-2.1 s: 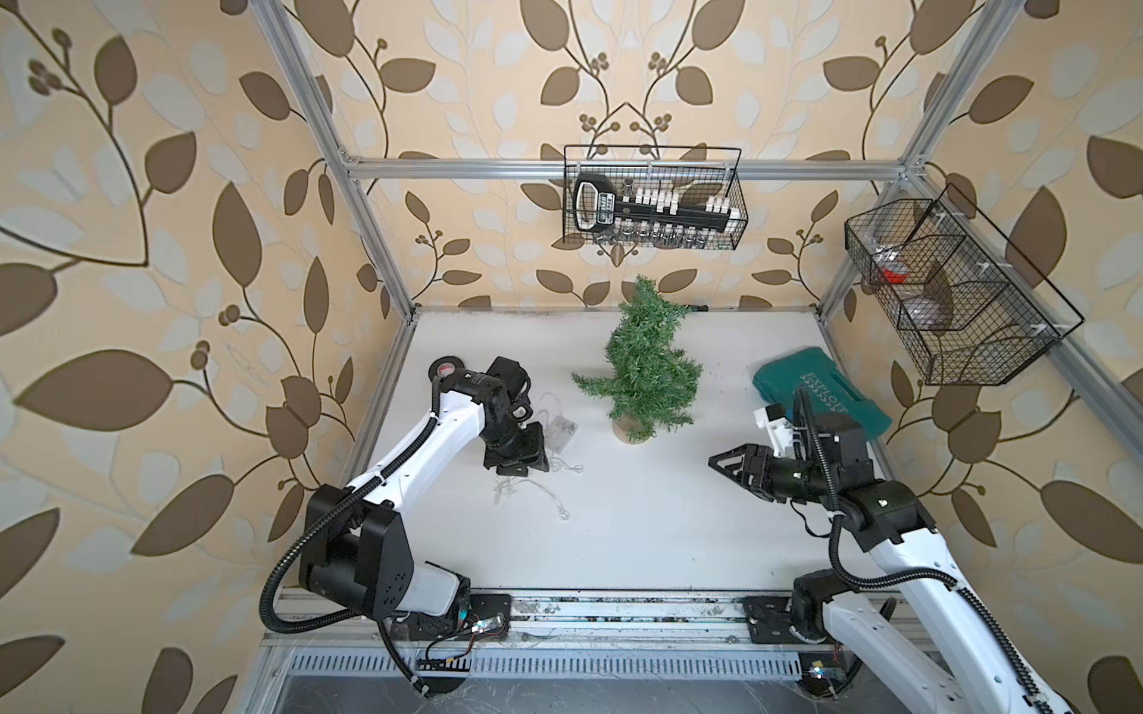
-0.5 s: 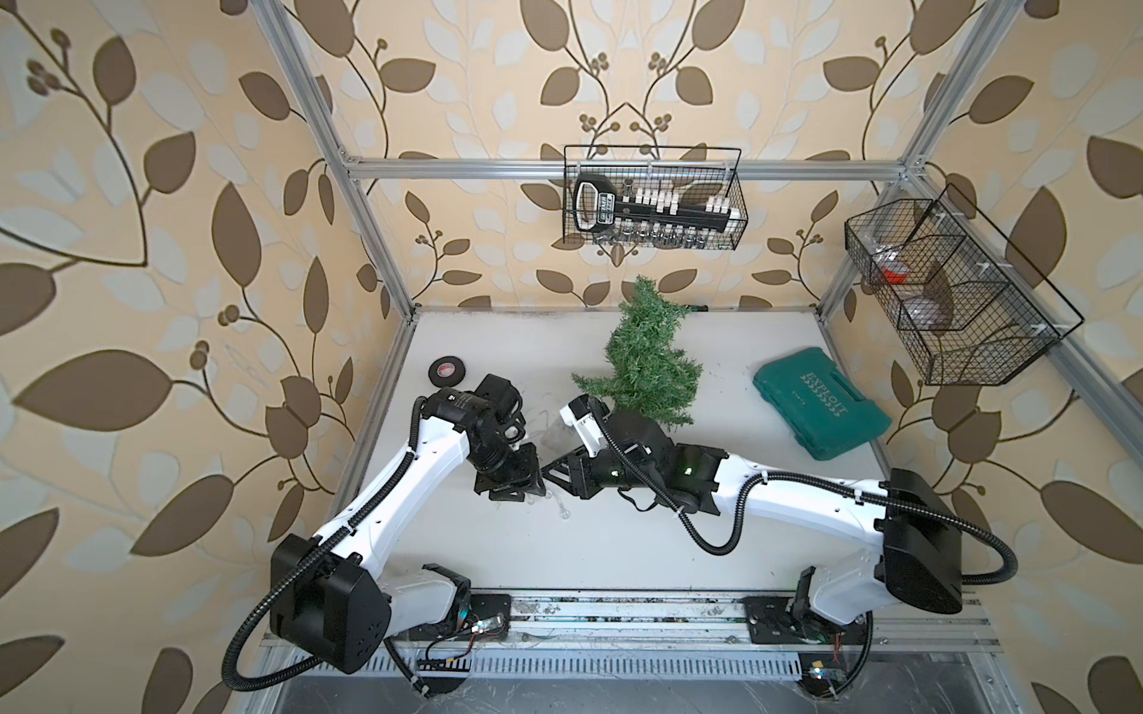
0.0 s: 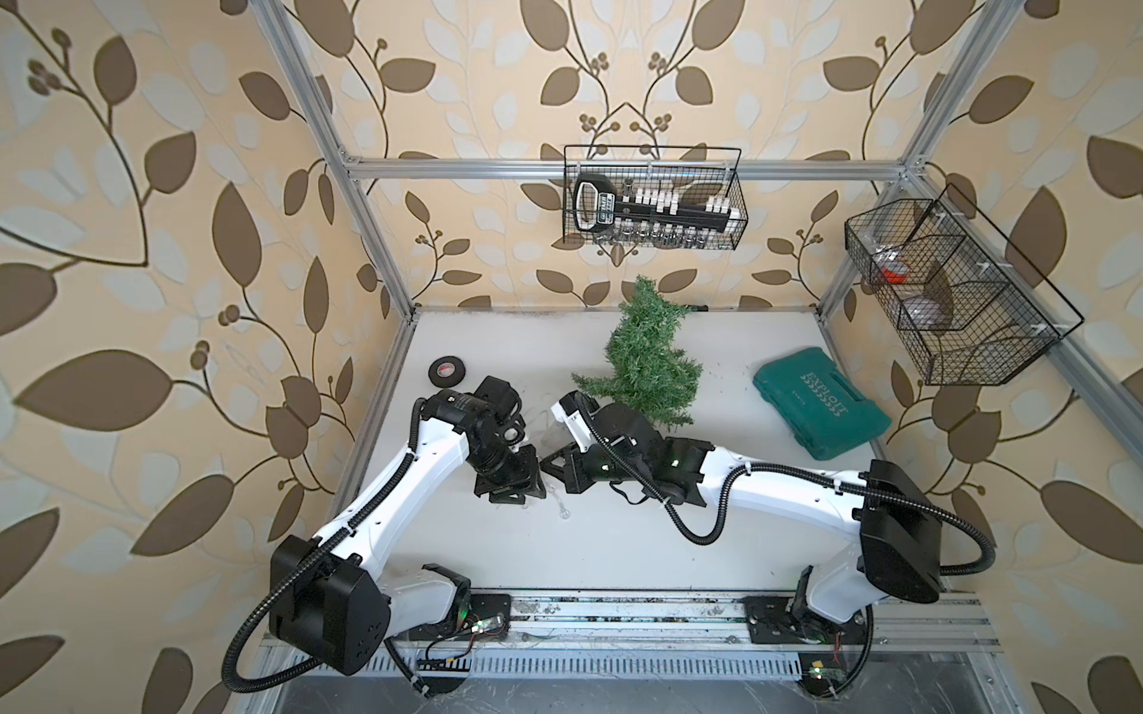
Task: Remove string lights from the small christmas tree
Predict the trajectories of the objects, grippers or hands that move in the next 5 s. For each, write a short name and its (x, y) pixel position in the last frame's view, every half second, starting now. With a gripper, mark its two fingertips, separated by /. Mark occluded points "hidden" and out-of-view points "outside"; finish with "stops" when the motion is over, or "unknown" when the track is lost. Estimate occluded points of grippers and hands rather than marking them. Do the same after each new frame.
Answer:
clear string lights with battery box: (543, 448) (543, 448) (543, 453) (543, 453) (543, 453) (543, 453) (541, 450) (537, 445) (535, 447) (527, 449) (516, 451)
robot's left gripper: (526, 501)/(545, 496) (527, 503)/(548, 497) (527, 501)/(548, 495) (527, 486)/(545, 480) (561, 515)/(577, 510) (573, 522)/(590, 517) (552, 482)/(566, 473) (539, 457)/(553, 449) (582, 435)/(595, 428) (582, 438)/(594, 430) (532, 436)/(542, 426)
robot's right gripper: (541, 465)/(543, 464) (543, 437)/(544, 436) (543, 431)/(544, 431) (573, 436)/(578, 434) (694, 458)/(713, 460) (703, 469)/(724, 474) (704, 469)/(725, 473) (709, 468)/(730, 472) stops

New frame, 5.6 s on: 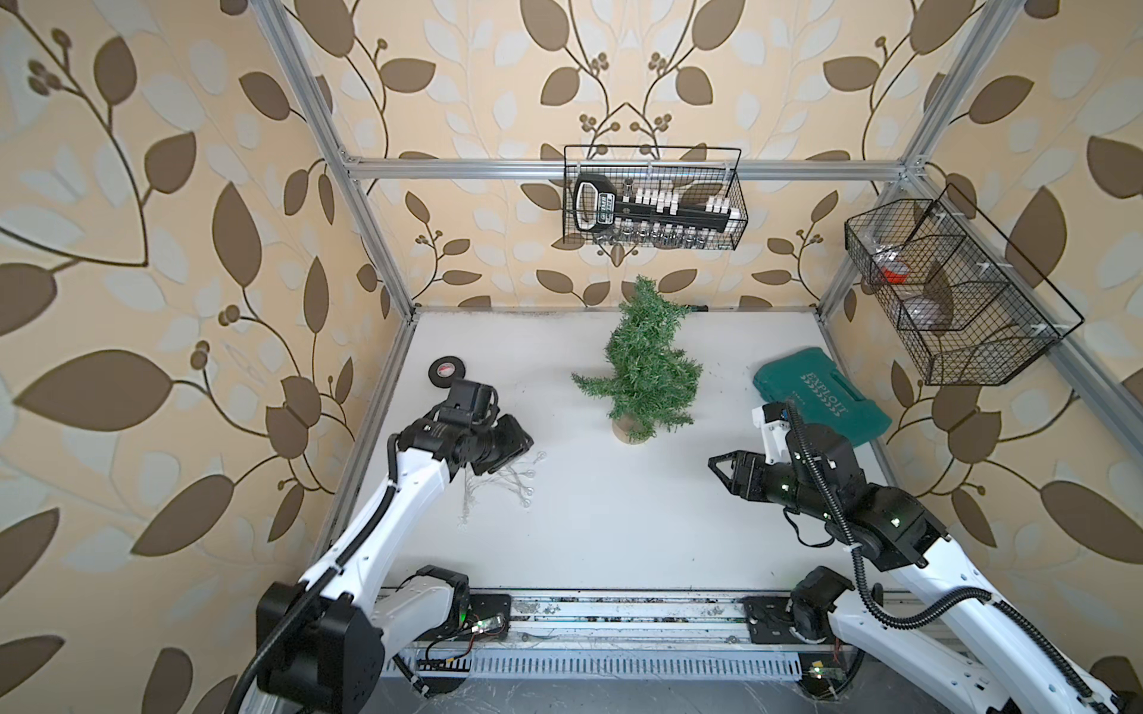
robot's left gripper: (514, 453)/(531, 441) (504, 514)/(522, 501) (512, 451)/(528, 440) (491, 436)/(530, 413) (478, 474)/(517, 445) (485, 493)/(524, 463) (486, 497)/(527, 470) (484, 498)/(526, 472) (484, 486)/(527, 461) (470, 445)/(515, 422) (468, 436)/(514, 424)
robot's right gripper: (710, 463)/(730, 466) (708, 464)/(729, 466) (716, 449)/(750, 454) (761, 380)/(806, 400) (770, 354)/(820, 369) (756, 392)/(803, 402) (749, 407)/(794, 415) (740, 411)/(785, 414) stops

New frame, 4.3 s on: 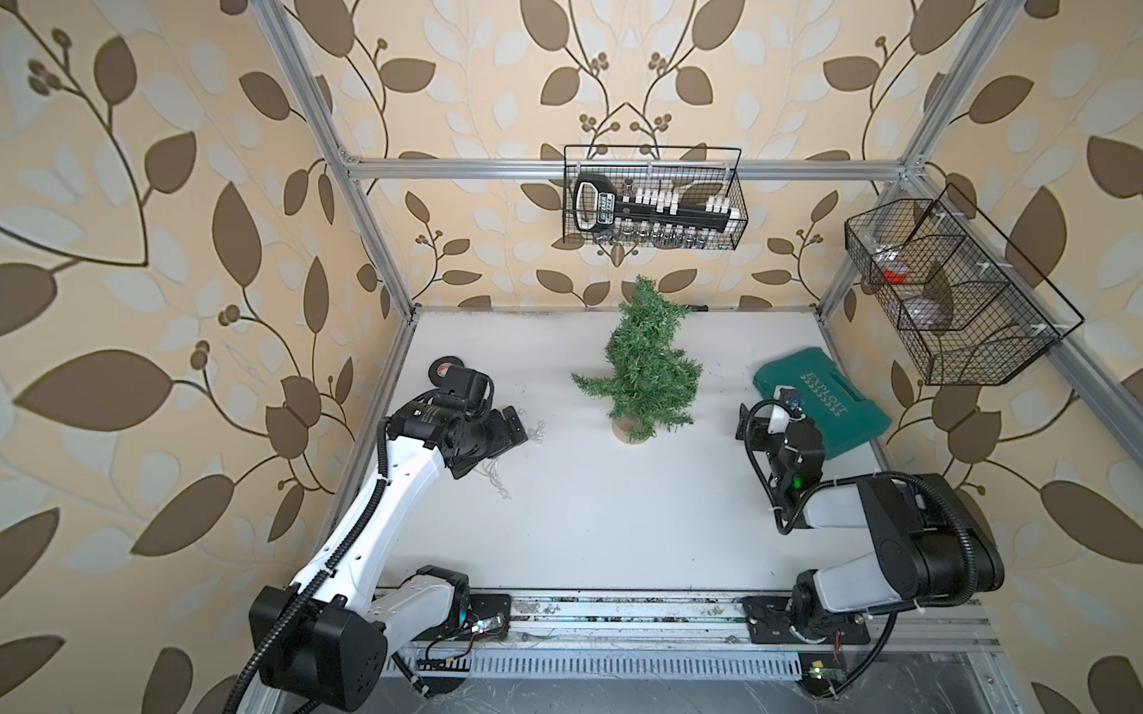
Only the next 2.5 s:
robot's left gripper: (478, 459)/(522, 435) (461, 427)/(507, 409) (478, 430)/(523, 429) (469, 427)/(513, 427) (466, 425)/(508, 423) (466, 418)/(507, 417)

